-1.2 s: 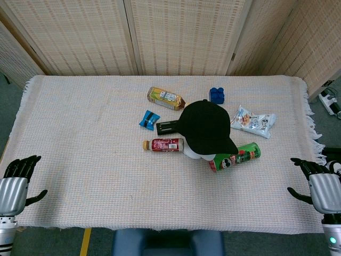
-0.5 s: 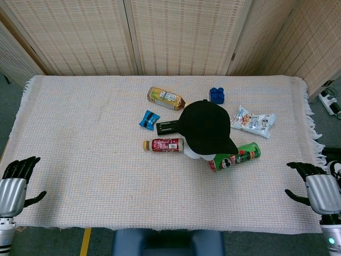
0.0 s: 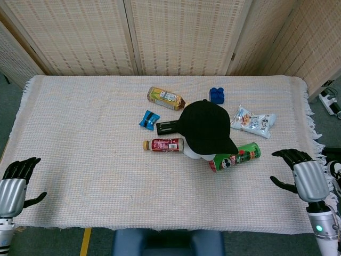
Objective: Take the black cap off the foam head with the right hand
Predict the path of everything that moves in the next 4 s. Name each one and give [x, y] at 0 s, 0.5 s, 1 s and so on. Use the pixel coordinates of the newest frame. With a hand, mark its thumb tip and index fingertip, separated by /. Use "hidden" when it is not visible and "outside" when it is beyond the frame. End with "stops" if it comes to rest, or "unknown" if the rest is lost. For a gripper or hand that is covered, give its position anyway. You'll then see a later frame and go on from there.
black baseball cap: [206, 127] [206, 127] [206, 125] [211, 117] [221, 101] [250, 105] [248, 119] [243, 129] [243, 132]
left robot hand: [46, 193]/[40, 159] [46, 192]/[41, 158] [46, 192]/[41, 158] [47, 191]/[42, 158] [48, 191]/[44, 157] [52, 191]/[48, 157] stops
right robot hand: [271, 178]/[272, 154] [236, 162]/[238, 141] [220, 153]/[225, 134] [225, 143]/[231, 126] [233, 130]/[238, 109] [259, 131]/[264, 110] [253, 141]/[252, 118] [254, 154]/[254, 121] [265, 163]/[267, 126]

